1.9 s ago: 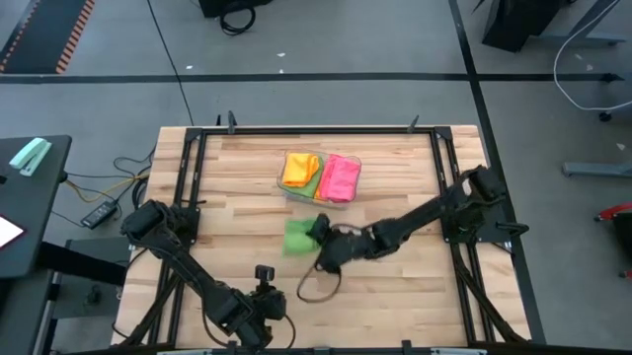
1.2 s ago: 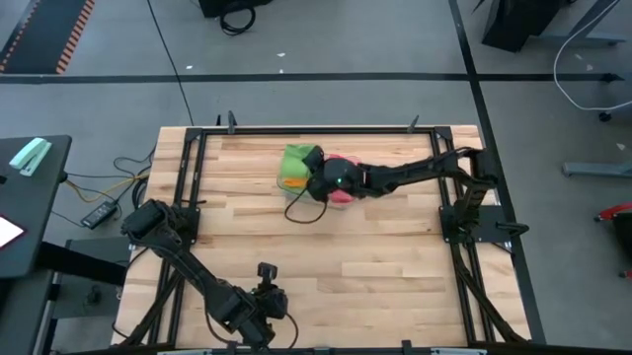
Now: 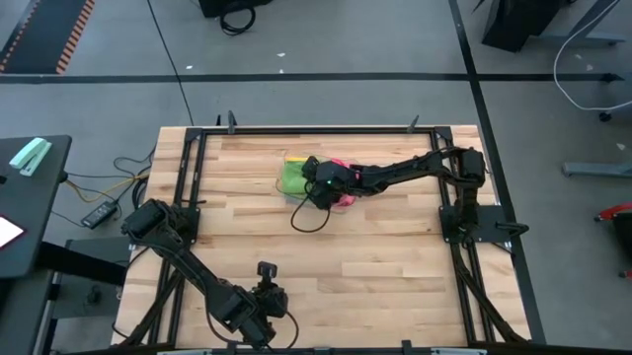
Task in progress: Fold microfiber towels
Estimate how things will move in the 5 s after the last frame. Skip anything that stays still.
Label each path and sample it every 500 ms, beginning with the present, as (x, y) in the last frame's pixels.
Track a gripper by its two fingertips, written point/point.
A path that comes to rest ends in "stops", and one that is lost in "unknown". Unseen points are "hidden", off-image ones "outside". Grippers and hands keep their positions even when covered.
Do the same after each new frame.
robot's left gripper: (283, 289)/(283, 290) (282, 289)/(282, 290) (282, 289)/(282, 290) (283, 288)/(283, 289) (282, 289)/(282, 290) (283, 289)/(283, 291) (283, 290)/(283, 291) (284, 291)/(284, 292) (284, 291)/(284, 292) (285, 292)/(285, 293) (281, 270)/(281, 270)
robot's right gripper: (308, 181)/(304, 176) (315, 178)/(307, 167) (307, 190)/(303, 173) (288, 187)/(288, 170) (299, 175)/(301, 164) (298, 171)/(301, 159) (297, 160)/(301, 142) (295, 168)/(295, 161) (305, 175)/(306, 171) (304, 167)/(304, 163) (316, 171)/(317, 168)

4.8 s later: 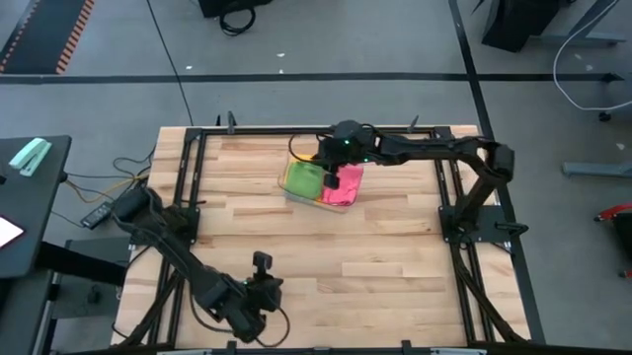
robot's left gripper: (284, 281)/(283, 282) (282, 262)/(282, 262) (276, 230)/(276, 231) (261, 204)/(262, 205) (250, 196)/(250, 196) (248, 200)/(248, 200) (243, 192)/(243, 194) stops
robot's right gripper: (310, 162)/(310, 158) (324, 189)/(324, 185) (345, 206)/(346, 202) (372, 205)/(372, 201) (381, 205)/(380, 201) stops

